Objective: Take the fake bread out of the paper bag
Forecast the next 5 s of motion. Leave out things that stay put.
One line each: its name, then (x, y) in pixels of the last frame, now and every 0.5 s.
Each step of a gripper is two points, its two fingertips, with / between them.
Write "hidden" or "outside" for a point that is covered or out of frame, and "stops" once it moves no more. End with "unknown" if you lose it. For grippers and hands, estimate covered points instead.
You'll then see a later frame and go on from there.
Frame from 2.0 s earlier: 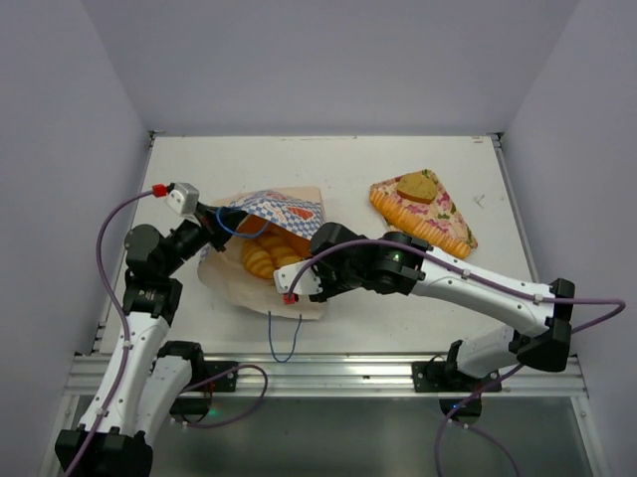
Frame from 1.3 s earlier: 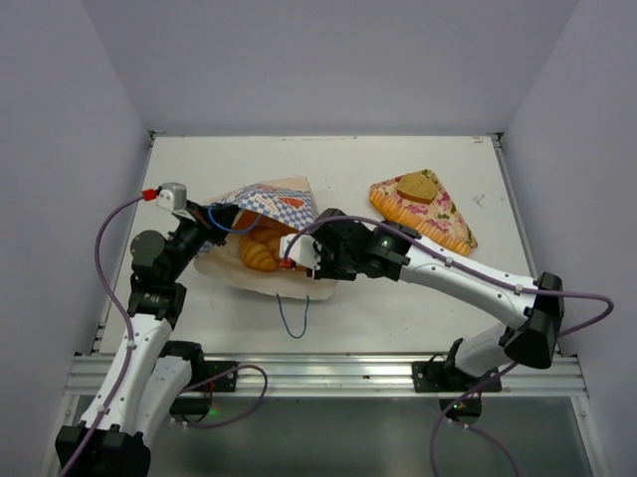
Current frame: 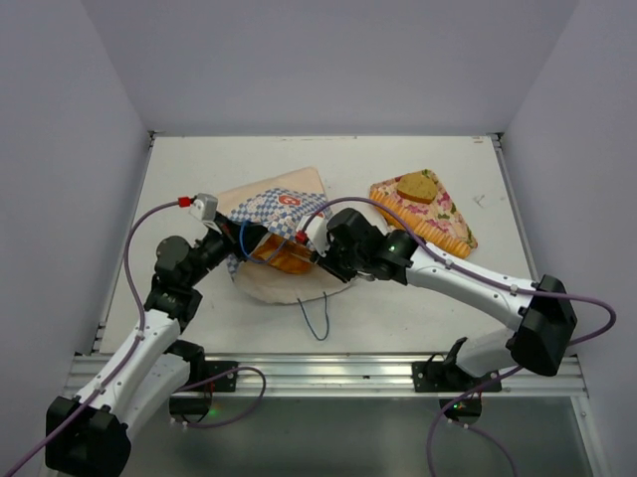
blue checkered paper bag: (286, 236) (284, 235) (280, 232) (271, 228) (265, 226) (264, 226) (263, 225) (261, 224) (260, 222) (263, 217) (267, 210)
braided bread loaf: (285, 253) (283, 253) (276, 248) (269, 242) (268, 238) (267, 237) (265, 237) (261, 236) (258, 242) (274, 253) (309, 248)
small croissant: (283, 261) (282, 263) (275, 258) (264, 251) (255, 247) (252, 246) (250, 245) (249, 244) hidden hidden hidden
short scored baguette: hidden hidden hidden hidden (279, 230) (279, 230) (276, 229) (273, 228) (270, 227) (269, 222) (269, 215)
metal tongs: (329, 265) (328, 266) hidden hidden hidden hidden hidden hidden (315, 266) (330, 271) (363, 272)
robot's left gripper: (268, 224)/(268, 224) (269, 222)/(269, 222) (265, 219)/(265, 219) (258, 213)/(258, 213) (247, 207)/(247, 207) (247, 206)/(247, 206) (246, 208)/(246, 208) (245, 210)/(245, 210) (242, 212)/(242, 212) (242, 201)/(242, 201) (241, 188)/(241, 188)
robot's right gripper: (329, 270)/(333, 261) (329, 276)/(332, 265) (320, 280)/(323, 267) (316, 276)/(320, 261) (305, 279)/(309, 264) (295, 278)/(298, 263) (296, 278)/(300, 260) (299, 270)/(300, 263) (317, 259)/(318, 251) (350, 276)/(350, 267) (399, 279)/(399, 270)

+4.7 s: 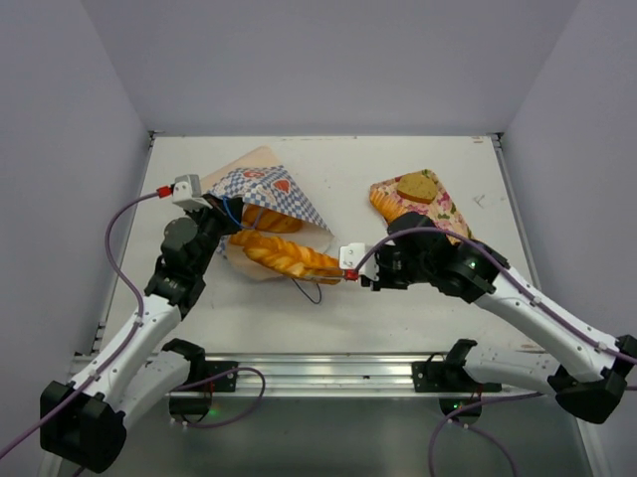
blue checkered paper bag: (267, 214) (268, 206) (269, 199) (272, 214) (273, 219) (273, 221) (273, 221) (273, 221) (274, 221) (270, 224) (256, 225)
braided bread loaf: (287, 257) (330, 238) (372, 219) (417, 198) (424, 195) (426, 198) stops
small croissant: hidden hidden (248, 223) (247, 237) (247, 242) stops
short scored baguette: (268, 219) (270, 212) (272, 205) (272, 222) (273, 226) (273, 228) (273, 228) (273, 228) (273, 228) (273, 228) hidden
metal tongs: (344, 275) (381, 268) (418, 261) (442, 223) (447, 217) (446, 221) (445, 221) (442, 221) (374, 261) (321, 274) (308, 261)
robot's left gripper: (241, 197)/(241, 197) (243, 183)/(243, 183) (246, 180)/(246, 180) (239, 189)/(239, 189) (242, 197)/(242, 197) (242, 198)/(242, 198) (242, 198)/(242, 198) (243, 199)/(243, 199) (243, 204)/(243, 204) (246, 216)/(246, 216) (234, 233)/(245, 235)
robot's right gripper: (371, 277)/(371, 268) (418, 282)/(420, 273) (437, 270)/(441, 262) (456, 235)/(462, 230) (458, 230)/(463, 225) (455, 235)/(466, 225) (454, 234)/(466, 223) (445, 233)/(456, 221) (399, 273)/(400, 259) (333, 278)/(333, 267) (307, 268)/(311, 259)

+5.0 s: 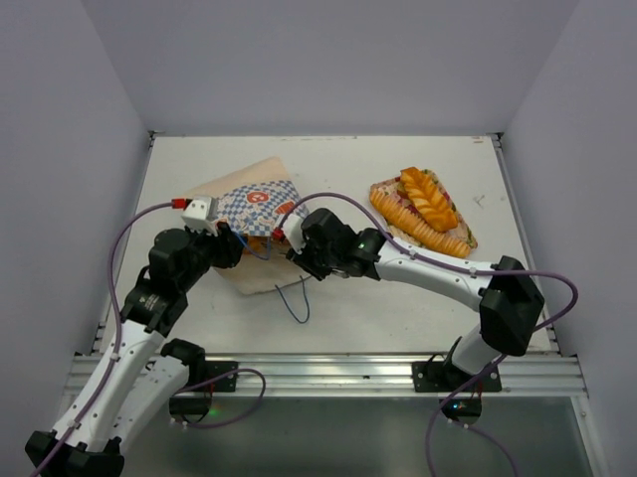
blue checkered paper bag: (255, 225) (253, 225) (252, 223) (250, 218) (253, 217) (249, 214) (246, 212) (246, 212) (245, 211) (241, 210) (239, 210)
metal tongs: (307, 260) (296, 261) (294, 260) (291, 255) (298, 247) (295, 247) (290, 244) stops
robot's left gripper: (232, 234)/(246, 237) (223, 235)/(248, 240) (221, 234)/(248, 240) (218, 237)/(246, 241) (224, 240)/(250, 245) (230, 233)/(254, 242) (232, 235)/(257, 242) stops
robot's right gripper: (305, 269)/(309, 259) (292, 276)/(300, 264) (292, 276)/(300, 264) (290, 269)/(298, 257) (299, 255)/(308, 244) (295, 259)/(304, 249) (289, 254)/(298, 243) (292, 255)/(301, 244) (293, 255)/(302, 244) (288, 254)/(297, 243) (291, 251)/(294, 247)

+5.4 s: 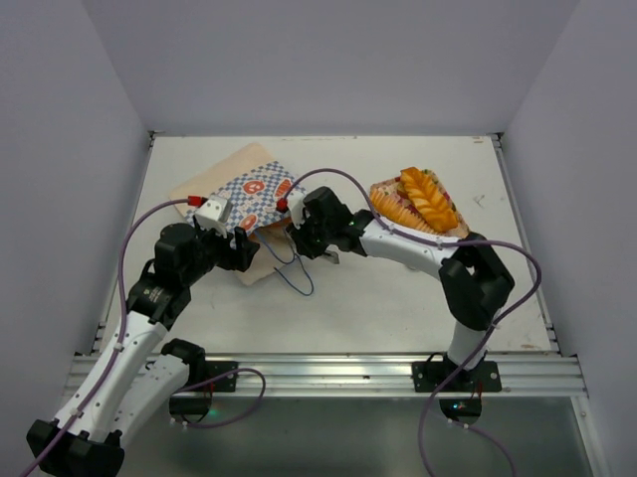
metal tongs: (298, 243) (327, 248) (345, 250) (338, 243) (331, 238) (329, 240) (327, 242) (327, 243) (331, 245) (334, 246) (336, 245)
robot's right gripper: (299, 250)/(303, 246) (331, 252)/(334, 247) (347, 259)/(352, 251) (342, 253)/(347, 243) (330, 246)/(336, 235) (326, 249)/(333, 237) (325, 250)/(333, 238) (326, 253)/(334, 240) (328, 255)/(336, 241) (332, 257)/(340, 243) (333, 258)/(341, 243)

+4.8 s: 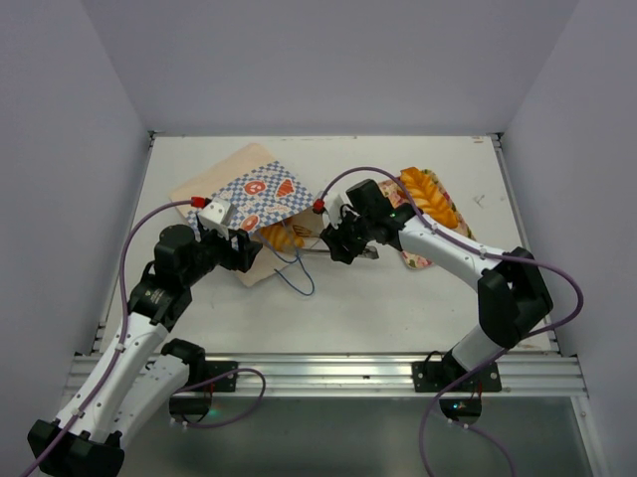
small croissant: (282, 236) (282, 236) (281, 236) (280, 236) (293, 238) (323, 237) (377, 214) (399, 193) (396, 185) (395, 189) (395, 192)
metal tongs: (335, 245) (336, 245) (335, 247) (334, 249) (349, 248) (382, 248) (431, 242) (442, 227) (432, 217) stops
robot's left gripper: (238, 232)/(261, 243) (237, 231)/(261, 243) (237, 231)/(261, 243) (237, 231)/(261, 243) (237, 231)/(261, 243) (235, 230)/(260, 243) (230, 225)/(259, 240) (223, 223)/(255, 237) stops
robot's right gripper: (333, 258)/(341, 243) (334, 257)/(343, 242) (336, 264)/(344, 250) (336, 258)/(341, 250) (342, 256)/(346, 247) (386, 258)/(390, 248) (443, 256)/(451, 247) (446, 227)/(456, 223) (432, 222)/(442, 219) (428, 224)/(437, 220) (427, 227)/(439, 223)

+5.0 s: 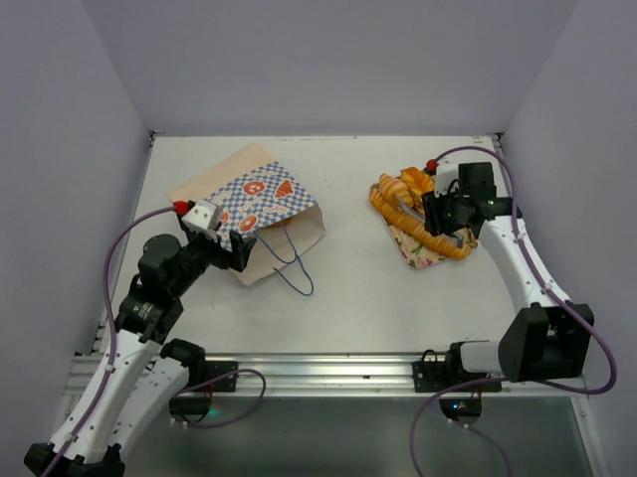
metal tongs: (430, 222) (431, 221) (422, 223) (371, 249) (324, 258) (313, 238) (305, 232) (302, 230) (300, 228) stops
robot's right gripper: (427, 227)/(439, 223) (426, 226)/(442, 220) (426, 225)/(441, 218) (378, 270)/(381, 255) (335, 253)/(339, 240) (330, 251)/(336, 237) (324, 245)/(330, 230) (321, 241)/(328, 226) (318, 240)/(326, 225) (315, 239)/(324, 224) (316, 238)/(322, 229)

